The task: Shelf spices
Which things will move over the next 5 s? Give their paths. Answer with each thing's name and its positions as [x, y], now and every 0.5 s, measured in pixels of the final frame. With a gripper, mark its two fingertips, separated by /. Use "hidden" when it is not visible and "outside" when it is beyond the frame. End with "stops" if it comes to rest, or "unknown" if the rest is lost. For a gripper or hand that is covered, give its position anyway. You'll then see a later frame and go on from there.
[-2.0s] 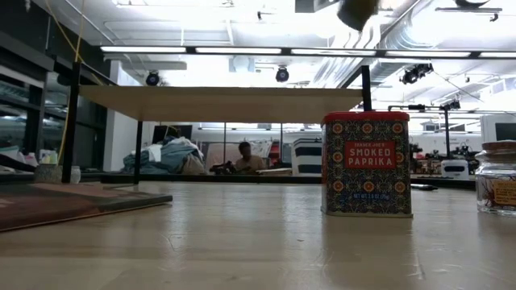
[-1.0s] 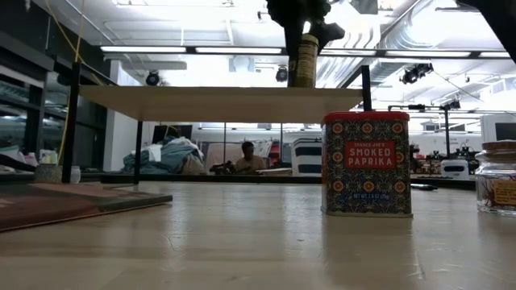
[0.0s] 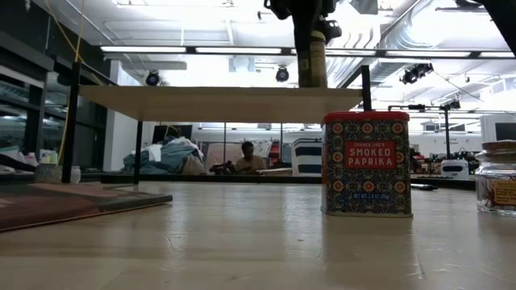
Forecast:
yellow-lidded spice jar: [312, 61] [312, 61] [314, 57] [318, 59] [325, 63] stops
robot's right gripper: [300, 53]/[311, 64] [303, 56]/[313, 66] [306, 44]/[317, 54] [295, 40]/[307, 52] [313, 62]/[324, 70] [312, 65]/[322, 70] [296, 64]/[309, 69] [315, 34]/[324, 42] outside outside outside

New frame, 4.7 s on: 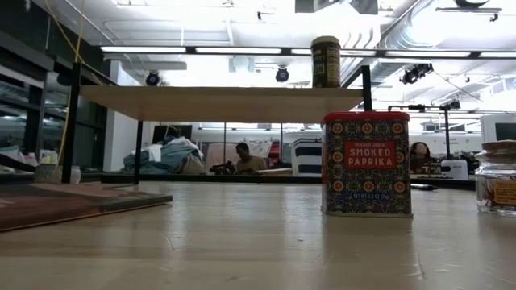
yellow-lidded spice jar: [326, 64] [326, 64] [326, 64] [326, 64] [326, 64] [318, 64] [310, 64] [302, 64] [281, 64] stops
robot's left gripper: outside outside outside [195, 1]/outside outside [194, 2]/outside [187, 7]/[192, 2] [171, 8]/[177, 2] [156, 9]/outside [159, 12]/outside [161, 16]/outside
robot's right gripper: outside outside outside outside outside [438, 57]/[472, 60] [367, 55]/[367, 55] [318, 69]/[318, 69] [386, 39]/[386, 39] outside outside

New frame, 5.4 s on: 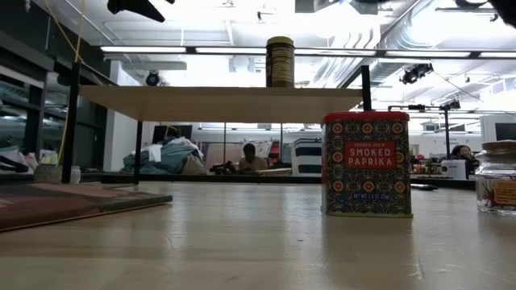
dark green spice tin: hidden hidden [395, 9] [332, 41] [332, 68] [328, 68] [321, 72] stops
robot's left gripper: [165, 20]/[174, 4] [172, 28]/[180, 11] [168, 30]/[171, 18] [168, 35]/[168, 28] [168, 35]/[168, 26] [168, 35]/[170, 25] [168, 35]/[170, 25] [168, 35]/[170, 27] [161, 25]/[162, 9] outside outside
robot's right gripper: outside outside outside [318, 39]/[334, 44] [324, 73]/[338, 76] [320, 72]/[334, 75] [314, 73]/[330, 77] [309, 61]/[334, 68] outside/[361, 10] outside outside/[371, 12]

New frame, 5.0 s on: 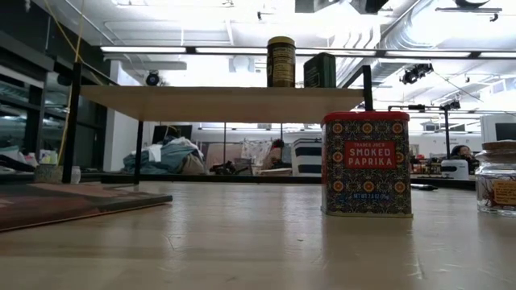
green-capped herb bottle: hidden hidden hidden hidden hidden hidden hidden hidden [405, 30] [250, 22] [277, 53]
robot's left gripper: outside [167, 1]/outside outside outside outside outside outside outside outside outside outside
robot's right gripper: outside/[371, 12] outside/[398, 23] outside/[426, 28] outside/[466, 15] outside outside outside outside outside [230, 16]/[249, 32] [243, 34]/[267, 50]

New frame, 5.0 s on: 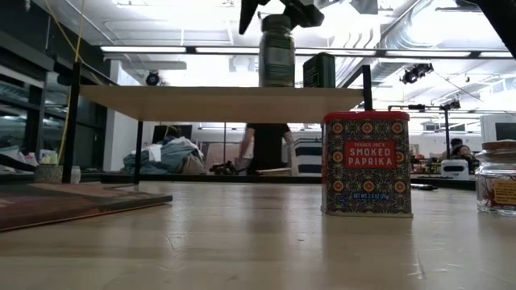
green-capped herb bottle: [277, 53] [281, 53] [282, 52] [282, 52] [243, 62] [237, 64] stops
robot's left gripper: outside outside outside outside outside outside [112, 17]/outside [116, 5]/outside [117, 5]/outside [118, 6]/outside [112, 4]/outside
robot's right gripper: [243, 34]/[267, 50] [236, 25]/[257, 37] outside [312, 60]/[312, 60] [257, 68]/[257, 68] [254, 11]/[254, 11] outside/[323, 8] [336, 59]/[352, 83] [380, 52]/[370, 80] [358, 63]/[351, 90] [401, 104]/[378, 120]

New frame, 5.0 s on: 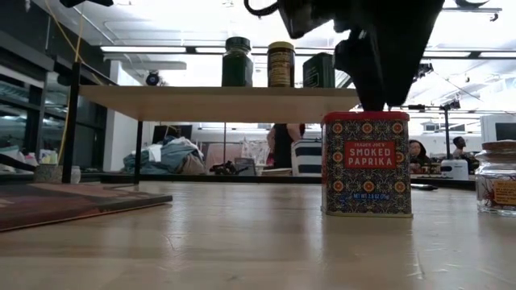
smoked paprika tin: [367, 164] [347, 163] [314, 114] [286, 76] [275, 66] [265, 59] [265, 59] [260, 59] [225, 62] [205, 64] [205, 64]
robot's left gripper: [112, 4]/outside [114, 5]/outside [115, 6]/outside [96, 11]/outside [98, 13]/outside [99, 14]/outside [103, 14]/outside [110, 24]/[111, 2] [106, 70]/[112, 46] [115, 66]/[124, 44] [112, 63]/[118, 38]
robot's right gripper: [401, 104]/[378, 120] [363, 114]/[351, 132] [342, 153]/[338, 159] outside/[222, 18] [263, 45]/[273, 58] [245, 34]/[256, 45] [290, 14]/[294, 17] [289, 65]/[289, 65] [219, 41]/[219, 41] [192, 23]/[192, 23] [194, 48]/[194, 48]

